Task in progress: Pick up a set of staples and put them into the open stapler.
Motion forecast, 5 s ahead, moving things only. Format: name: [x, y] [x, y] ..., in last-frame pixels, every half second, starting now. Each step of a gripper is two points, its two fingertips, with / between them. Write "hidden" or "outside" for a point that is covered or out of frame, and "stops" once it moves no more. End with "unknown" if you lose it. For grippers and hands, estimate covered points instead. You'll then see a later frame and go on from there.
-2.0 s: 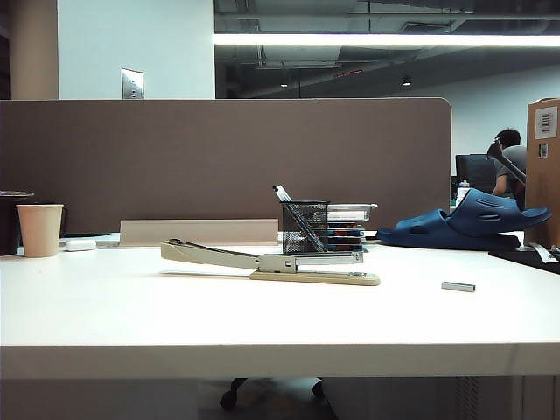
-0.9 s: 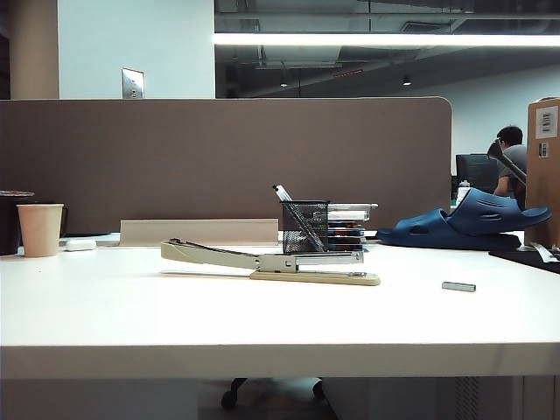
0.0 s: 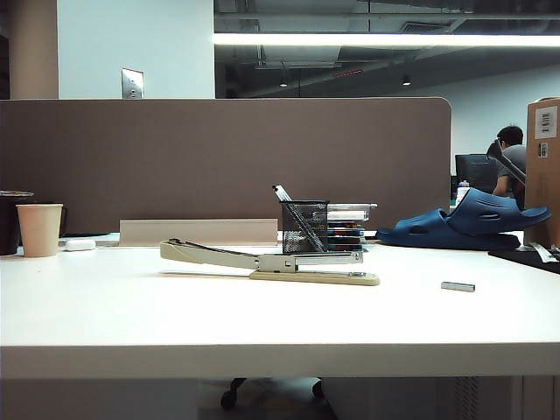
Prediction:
silver staple strip: [458, 287] [458, 287] [458, 287] [458, 287] [458, 287] [458, 287] [462, 286] [435, 261] [377, 218] [346, 216] [336, 224]
robot's left gripper: outside [42, 27]/[42, 27] [75, 78]/[75, 78] [78, 90]/[78, 90] [78, 90]/[78, 90] [78, 90]/[78, 90] [78, 90]/[78, 90] [78, 90]/[78, 90] [80, 88]/[80, 88] [80, 88]/[80, 88] [78, 95]/[78, 95]
robot's right gripper: outside [485, 104]/[509, 112] [449, 214]/[469, 218] [447, 269]/[463, 267] [449, 288]/[462, 286] [458, 291]/[467, 289] [465, 291]/[468, 290] [429, 259]/[432, 258] [372, 216]/[375, 215] [343, 218]/[346, 218] [334, 227]/[336, 227]

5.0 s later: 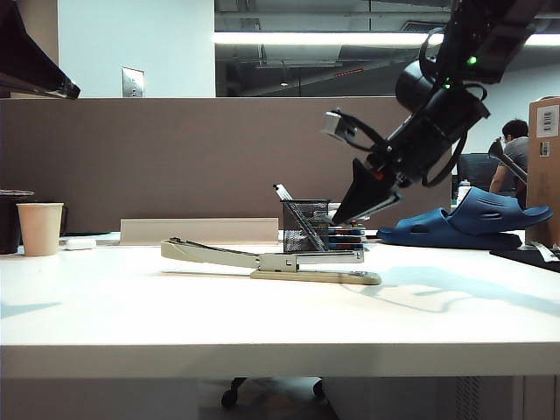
silver staple strip: [336, 222] [335, 239] [331, 245] [329, 245] [329, 245] [331, 247] [326, 228] [323, 231] [323, 248] [321, 246] [320, 243]
robot's left gripper: [78, 94]/[78, 94] [78, 96]/[78, 96] [78, 96]/[78, 96] [76, 100]/[76, 100] [76, 101]/[76, 101] [76, 102]/[76, 102] stops
robot's right gripper: [335, 224]/[337, 224] [332, 239]/[334, 239] [328, 247]/[331, 247] [328, 245]/[330, 245] [329, 245]/[331, 245] [330, 247]/[332, 247] [325, 226]/[327, 226] [321, 231]/[323, 232] [322, 250]/[324, 250] [320, 247]/[322, 247] [320, 243]/[322, 243]

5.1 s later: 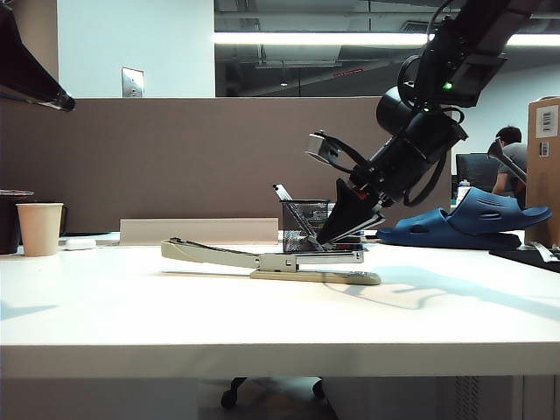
silver staple strip: [320, 242] [321, 246] [324, 250] [324, 241] [325, 249] [325, 249] [326, 251] [325, 252] stops
robot's right gripper: [319, 242]/[321, 242] [321, 247]/[323, 247] [323, 249]/[324, 249] [323, 240]/[325, 240] [323, 248]/[325, 249] [324, 249]/[325, 249] [323, 250]/[328, 251] [321, 250]/[326, 251] [320, 236]/[325, 237] [324, 247]/[330, 248] [325, 249]/[330, 250]

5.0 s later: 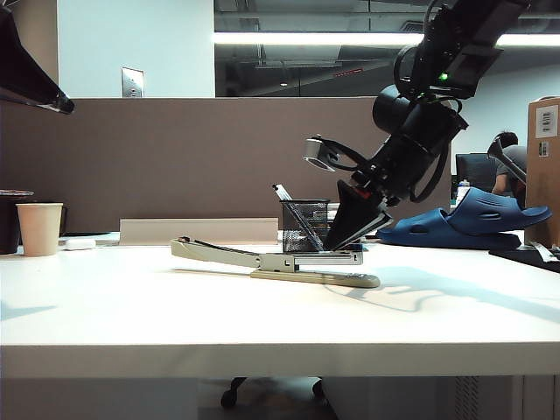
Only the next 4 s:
robot's left gripper: [73, 108]/[73, 108] [76, 101]/[76, 101] [58, 69]/[58, 69] [26, 45]/[26, 45] [10, 14]/[10, 14] outside outside outside outside
robot's right gripper: [325, 249]/[330, 250] [324, 218]/[327, 218] [373, 133]/[374, 133] [475, 16]/[476, 16] outside outside outside outside outside

